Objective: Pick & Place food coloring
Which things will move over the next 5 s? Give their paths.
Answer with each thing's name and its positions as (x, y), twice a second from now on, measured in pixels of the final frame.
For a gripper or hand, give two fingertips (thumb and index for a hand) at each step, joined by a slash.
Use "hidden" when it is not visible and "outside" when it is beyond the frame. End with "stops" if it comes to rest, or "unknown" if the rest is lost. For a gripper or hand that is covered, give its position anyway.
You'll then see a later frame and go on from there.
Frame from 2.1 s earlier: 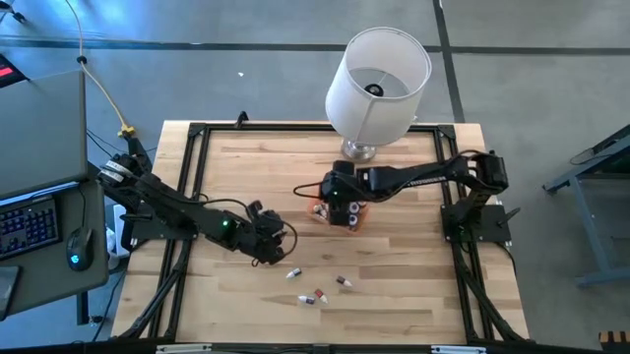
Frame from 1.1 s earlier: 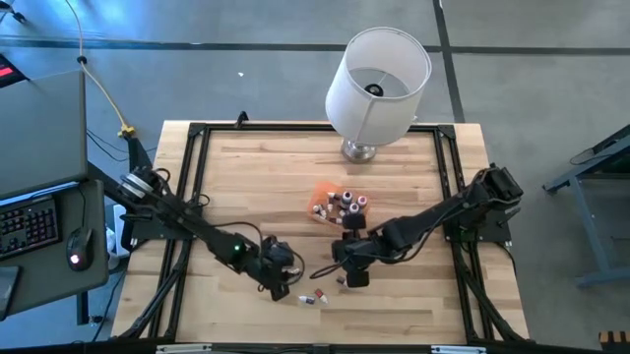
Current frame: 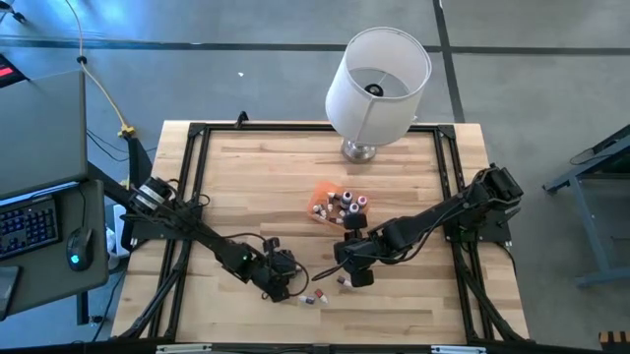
green food coloring bottle: hidden hidden (317, 215) hidden hidden (321, 202) (321, 202) (321, 202) (321, 202) (321, 202) hidden
robot's left gripper: (293, 263)/(295, 272) (296, 264)/(297, 266) (312, 217)/(314, 221) (325, 199)/(326, 203) (325, 197)/(327, 205) (322, 190)/(325, 200) (309, 184)/(311, 195) (292, 207)/(294, 220) (280, 229)/(282, 243) stops
robot's right gripper: (343, 256)/(342, 246) (345, 256)/(344, 247) (351, 266)/(351, 257) (344, 272)/(344, 264) (346, 278)/(345, 270) (346, 283)/(346, 271) (344, 285)/(344, 273) (340, 287)/(340, 277) (342, 279)/(342, 274) (314, 215)/(316, 211) (320, 200)/(323, 194)

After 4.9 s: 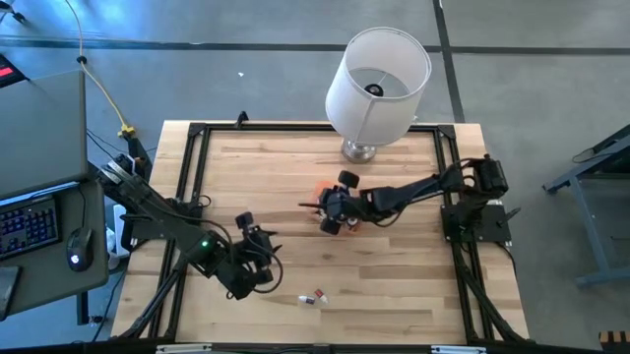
blue food coloring bottle: (307, 300) (307, 300) (307, 300) hidden hidden hidden hidden (334, 300) stops
red food coloring bottle: (321, 295) (321, 295) (321, 295) (321, 295) (320, 295) (320, 295) (329, 280) (337, 265) (346, 239) hidden hidden
robot's left gripper: (278, 233)/(282, 244) (279, 244)/(282, 254) (293, 269)/(293, 280) (308, 292)/(306, 302) (313, 293)/(311, 304) (313, 292)/(312, 303) (316, 292)/(316, 299) (333, 266)/(334, 272) (340, 214)/(343, 219) (329, 205)/(332, 213) (328, 207)/(333, 220)
robot's right gripper: (321, 201)/(323, 195) (318, 214)/(320, 204) (332, 251)/(332, 241) (339, 251)/(340, 241) (343, 250)/(343, 240) (348, 255)/(348, 245) (351, 261)/(351, 251) (356, 272)/(356, 262) (346, 302)/(344, 293) (334, 307)/(332, 292) (336, 305)/(336, 291)

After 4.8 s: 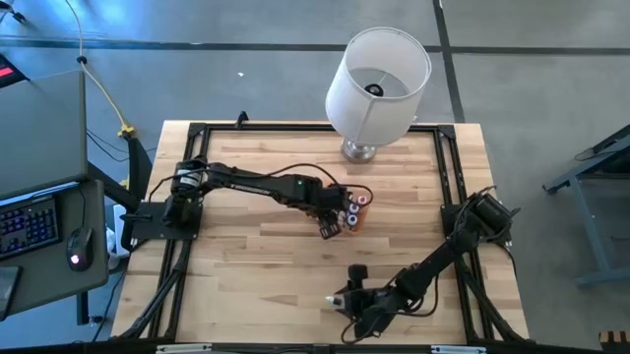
blue food coloring bottle: (334, 300) (335, 300) (328, 278) (322, 249) (318, 208) stops
robot's left gripper: (328, 206)/(333, 218) (322, 210)/(327, 224) (291, 253)/(299, 267) (284, 258)/(293, 270) (287, 256)/(295, 267) (252, 224)/(261, 235) (242, 208)/(248, 220) (254, 203)/(254, 215) (253, 192)/(256, 204) stops
robot's right gripper: (336, 310)/(335, 295) (333, 304)/(334, 290) (334, 305)/(333, 300) (323, 243)/(324, 237) (321, 208)/(324, 199) (355, 209)/(356, 198) (397, 207)/(399, 198) (410, 224)/(408, 215) stops

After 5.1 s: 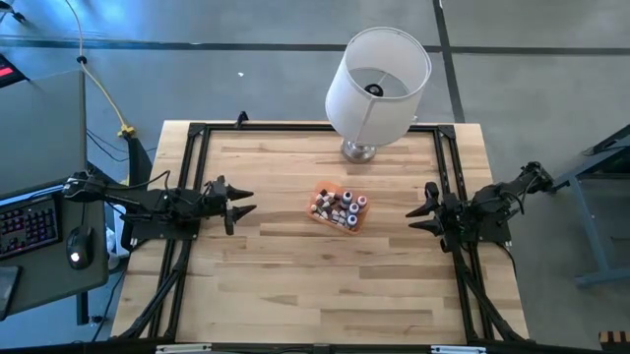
gloved human hand: outside outside outside outside outside outside outside outside outside (24, 309)/(39, 290) (50, 271)/(65, 253)
robot's right gripper: (409, 225)/(406, 217) (409, 225)/(406, 217) (406, 233)/(403, 225) stops

